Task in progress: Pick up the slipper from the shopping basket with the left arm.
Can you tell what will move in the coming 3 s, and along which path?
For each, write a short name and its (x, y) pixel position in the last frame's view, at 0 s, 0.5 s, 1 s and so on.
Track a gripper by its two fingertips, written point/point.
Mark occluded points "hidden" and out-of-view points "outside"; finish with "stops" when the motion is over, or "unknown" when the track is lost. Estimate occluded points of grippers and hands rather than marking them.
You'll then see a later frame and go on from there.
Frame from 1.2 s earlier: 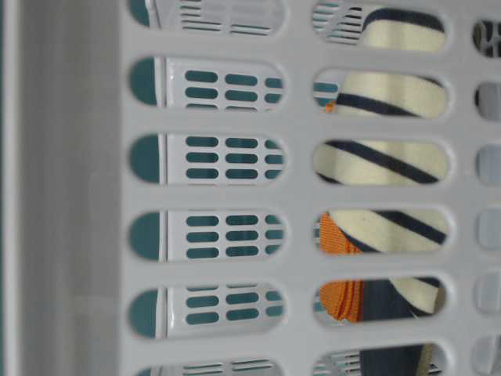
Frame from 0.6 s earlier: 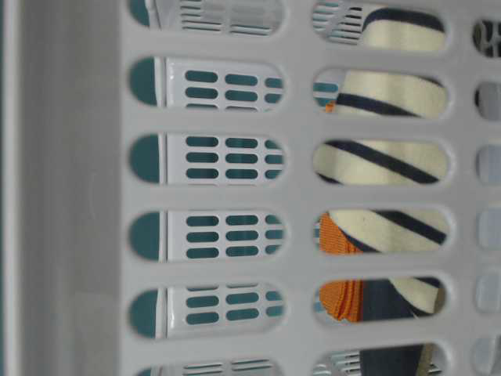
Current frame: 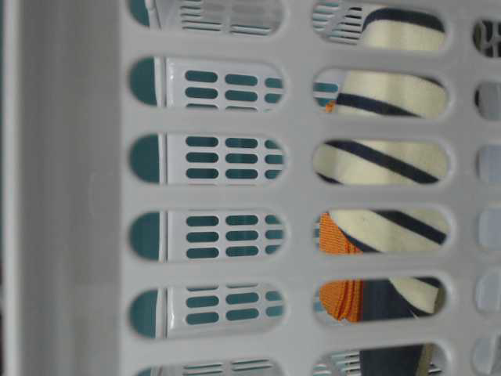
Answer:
cream and navy striped slipper: (391, 196) (391, 196) (399, 196) (405, 194) (238, 199) (136, 203) (140, 206)
black and white robot gripper: outside (255, 191)/(240, 183) (386, 171)/(366, 182) (371, 174)/(353, 182) (205, 179)/(192, 187) (103, 183)/(94, 191) (107, 187)/(98, 195)

